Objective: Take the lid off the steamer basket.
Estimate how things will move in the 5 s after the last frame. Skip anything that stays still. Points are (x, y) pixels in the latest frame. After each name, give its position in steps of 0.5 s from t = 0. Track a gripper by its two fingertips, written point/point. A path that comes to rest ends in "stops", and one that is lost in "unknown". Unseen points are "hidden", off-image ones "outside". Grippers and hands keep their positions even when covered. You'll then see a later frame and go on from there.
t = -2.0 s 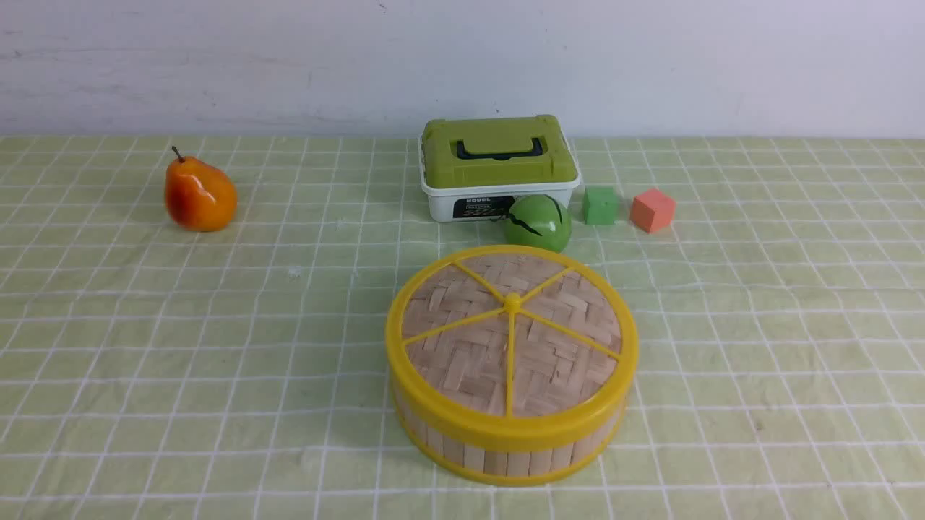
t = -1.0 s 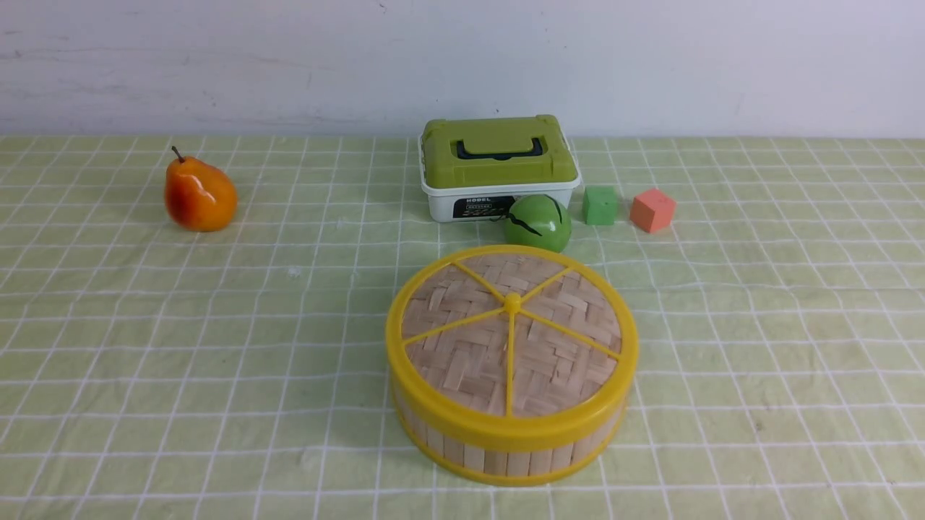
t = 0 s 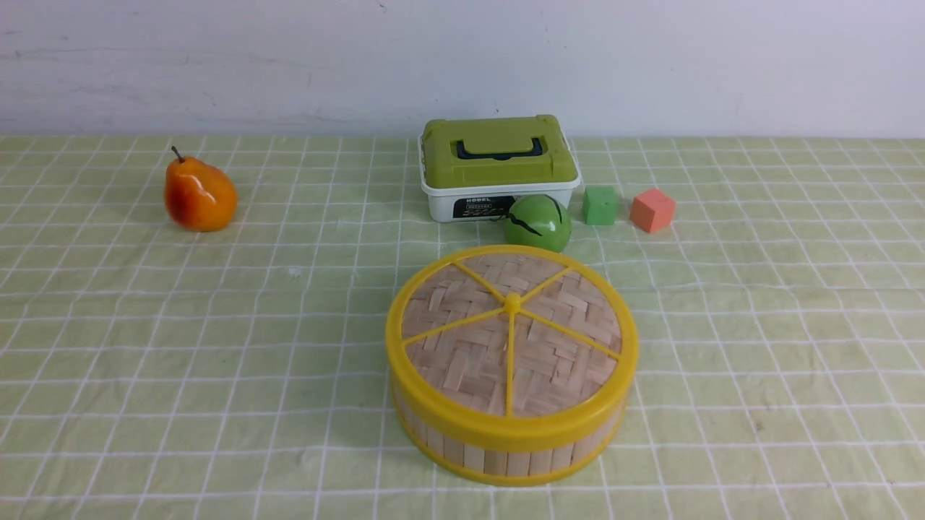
yellow-rimmed woven steamer lid: (512, 344) (512, 344) (512, 344) (512, 344) (512, 344) (512, 344) (512, 344) (512, 344) (580, 319) (708, 272) (776, 328)
robot's right gripper: outside outside outside outside (774, 250)/(775, 249) (487, 268)/(514, 250) (483, 303)/(518, 277) (503, 317)/(529, 298) (504, 313)/(514, 305) (594, 178)/(604, 172) (820, 323)/(832, 321)

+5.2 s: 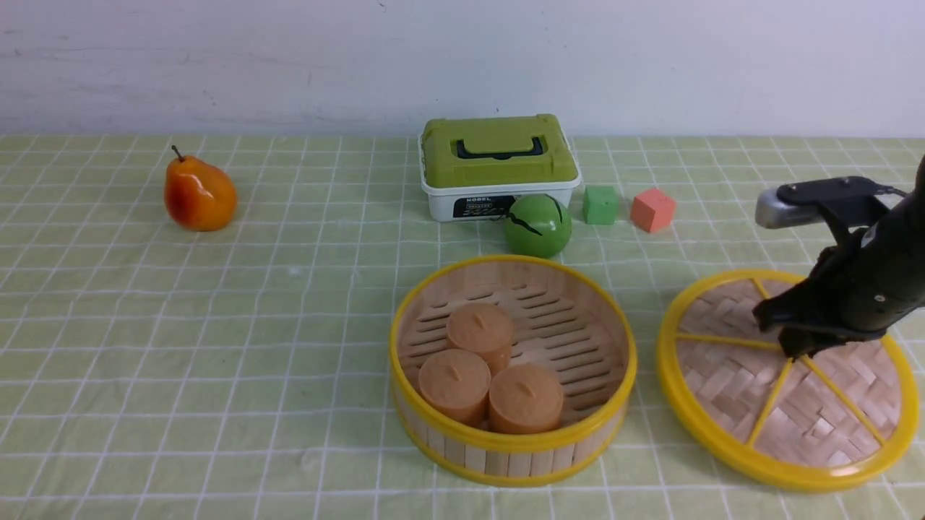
robot's right gripper: (789, 344)/(800, 342) (765, 308)/(810, 303) (919, 213)/(920, 213) outside outside outside outside outside stops

